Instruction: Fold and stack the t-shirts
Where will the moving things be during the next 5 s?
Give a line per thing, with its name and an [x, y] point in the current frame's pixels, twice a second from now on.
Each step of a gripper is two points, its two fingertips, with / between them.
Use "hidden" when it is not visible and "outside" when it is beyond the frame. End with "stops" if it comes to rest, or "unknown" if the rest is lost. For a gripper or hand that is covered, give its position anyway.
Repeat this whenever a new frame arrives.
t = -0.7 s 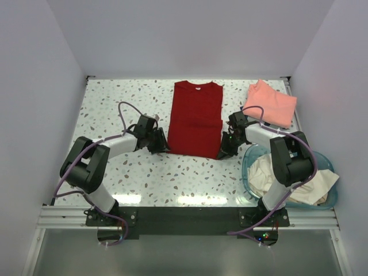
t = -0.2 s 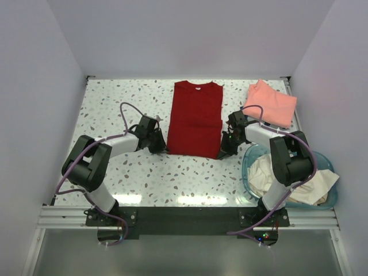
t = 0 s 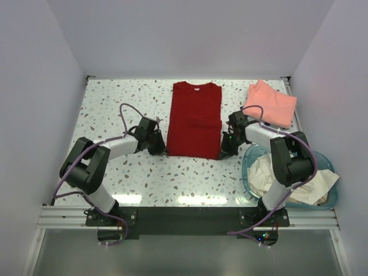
red t-shirt: [195, 121] [196, 131] [196, 140] [195, 144] [195, 144] [195, 141] [193, 136] stops
robot's left gripper: [168, 153]/[168, 153] [166, 155]/[166, 155] [162, 159]/[162, 159] [167, 145]/[167, 145] [167, 133]/[167, 133] [168, 125]/[168, 125] [166, 116]/[168, 115] [157, 113]/[170, 109] [161, 127]/[171, 124] [166, 128]/[171, 127] [167, 128]/[168, 128]
robot's right gripper: [218, 158]/[218, 158] [222, 161]/[222, 161] [231, 164]/[232, 164] [230, 142]/[230, 142] [225, 128]/[225, 128] [221, 122]/[221, 122] [217, 113]/[220, 114] [208, 107]/[224, 113] [208, 129]/[222, 135] [208, 130]/[220, 137] [204, 129]/[215, 135]

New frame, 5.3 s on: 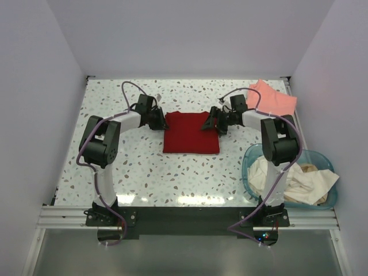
red t-shirt: [191, 133] [192, 132] [215, 115] [235, 111] [249, 101] [260, 91] [265, 90] [269, 91] [269, 98] stops
robot's left gripper: [168, 129]/[168, 128] [165, 128]/[174, 126] [162, 130]/[172, 127] [160, 134]/[171, 131] [160, 135]/[170, 132] [160, 135]/[170, 132] [160, 135]/[170, 132] [160, 135]/[170, 132] [157, 124]/[169, 121] [148, 118]/[161, 115] [140, 121]/[153, 117]
robot's right gripper: [201, 130]/[209, 134] [206, 131]/[207, 131] [225, 108]/[226, 108] [246, 106]/[247, 106] [259, 94]/[259, 94] [271, 83]/[271, 83] [279, 77]/[280, 77] [285, 87]/[285, 87] [285, 97]/[303, 105] [270, 99]/[290, 106] [233, 138]/[252, 140]

